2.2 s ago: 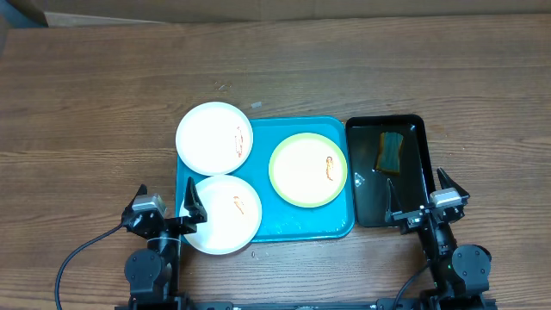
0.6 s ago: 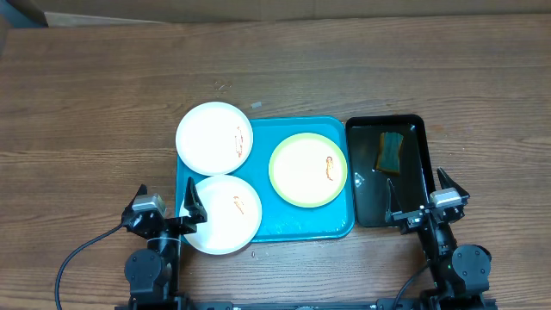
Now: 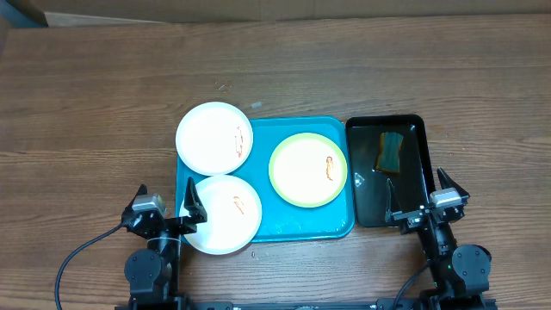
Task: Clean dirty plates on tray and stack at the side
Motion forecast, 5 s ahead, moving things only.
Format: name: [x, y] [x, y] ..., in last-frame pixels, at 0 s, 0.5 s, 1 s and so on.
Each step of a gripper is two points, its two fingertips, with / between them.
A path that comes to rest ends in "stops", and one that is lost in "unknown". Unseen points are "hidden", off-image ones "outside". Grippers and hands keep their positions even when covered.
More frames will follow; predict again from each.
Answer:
robot's left gripper: [146, 186]/[189, 179] [146, 186]/[189, 179] [146, 186]/[189, 179] [146, 186]/[189, 179] [146, 186]/[189, 179] [146, 186]/[189, 179] [145, 185]/[189, 178] [145, 182]/[192, 180] [149, 135]/[198, 130] [239, 155]/[250, 152] [264, 179]/[278, 179]

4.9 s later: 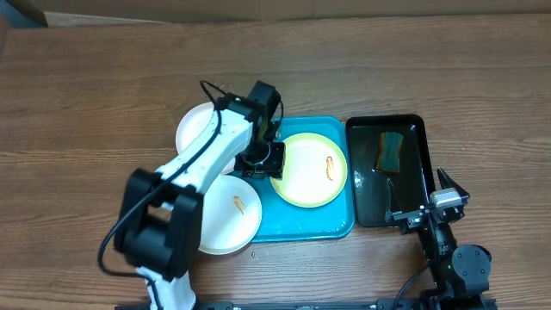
robot's left gripper: [263, 178]/[279, 178] [267, 177]/[277, 177] [266, 175]/[279, 175] [267, 172]/[280, 172] stops
robot's right gripper: [389, 182]/[436, 170] [389, 182]/[436, 170] [388, 182]/[435, 170] [384, 184]/[429, 170] [388, 147]/[434, 143] [374, 152]/[415, 158] [385, 149]/[416, 156] [380, 156]/[411, 164] [378, 156]/[407, 166] [378, 156]/[404, 164] [379, 157]/[402, 164]

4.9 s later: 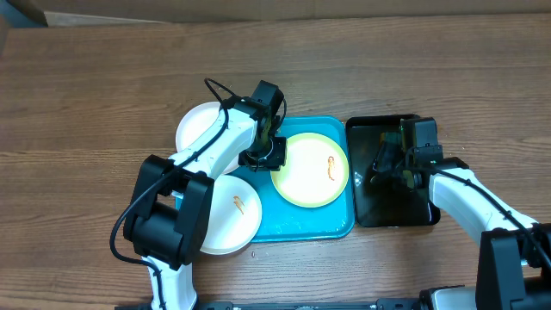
green and yellow sponge: [389, 152] [389, 152] [392, 172] stops
robot's left gripper: [268, 169]/[277, 168] [268, 169]/[277, 169] [267, 170]/[277, 169] [266, 170]/[278, 170] [266, 170]/[278, 170] [266, 170]/[278, 170] [266, 170]/[278, 170] [266, 170]/[278, 170] [269, 169]/[277, 168] [272, 170]/[272, 170] [258, 171]/[260, 170]
robot's right gripper: [379, 156]/[402, 163] [377, 160]/[401, 166] [388, 183]/[397, 185] [378, 171]/[403, 178] [392, 172]/[397, 173] [387, 157]/[412, 162] [396, 158]/[400, 159] [394, 166]/[401, 168] [397, 175]/[401, 176] [396, 176]/[398, 176] [396, 175]/[396, 175]

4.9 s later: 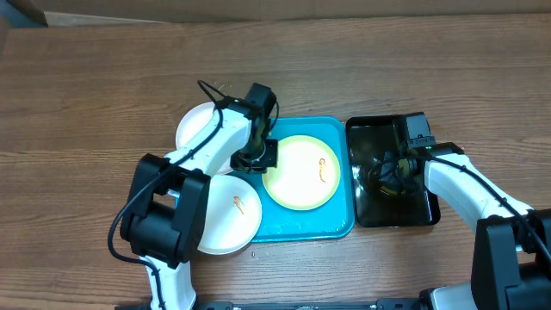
green and yellow sponge: [393, 176] [393, 171] [396, 174] [391, 171] [390, 163] [347, 158] [327, 159] [325, 161] [325, 159] [359, 143] [387, 149]
robot's right gripper: [396, 176]/[396, 176] [397, 172]/[398, 172] [398, 169]/[398, 169] [390, 169]/[390, 169] [390, 165]/[390, 165] [339, 147]/[339, 147] [328, 160]/[328, 160] [328, 161]/[330, 160] [305, 162]/[306, 162] [331, 143]/[331, 143] [396, 147]/[397, 147]

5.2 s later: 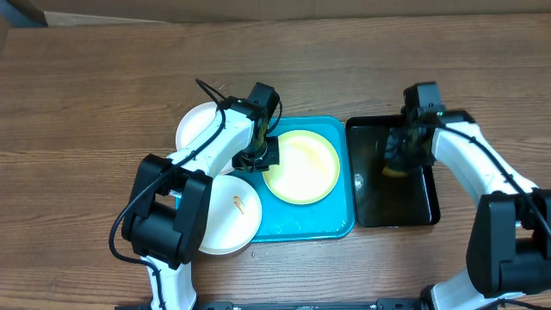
yellow-green plate: [301, 167] [300, 167] [301, 167] [303, 164] [297, 149] [297, 139] [318, 124] [357, 126] [389, 98] [373, 126] [296, 85]
robot's left gripper: [262, 169]/[263, 169] [258, 169]/[267, 169] [262, 168]/[269, 168] [266, 170]/[267, 170] [258, 143]/[258, 143] [259, 134]/[259, 134] [272, 113]/[272, 113] [324, 108]/[324, 108] [362, 95]/[362, 95] [354, 113]/[354, 113] [250, 81]/[250, 81]
robot's right gripper: [397, 157]/[397, 157] [387, 165]/[409, 169] [424, 125]/[454, 138] [438, 123]/[476, 145] stops

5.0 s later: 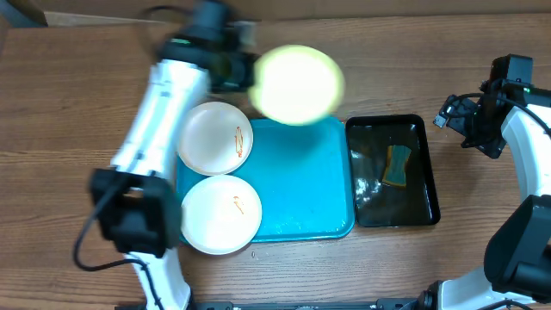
yellow-green plate: [296, 85] [144, 82] [120, 105] [130, 113] stops
white plate with sauce smear: [214, 139] [214, 139] [214, 139] [214, 139] [214, 139] [214, 139] [214, 139] [214, 139] [226, 140] [262, 142] [303, 160]
robot's left gripper: [250, 81]/[250, 81] [80, 106]/[80, 106] [95, 128]/[95, 127] [101, 133]/[111, 120] [177, 121]/[192, 117] [165, 123]/[180, 120] [170, 135]/[183, 133] [175, 132]/[186, 130] [181, 140]/[186, 140] [223, 144]/[223, 144] [271, 158]/[272, 158]

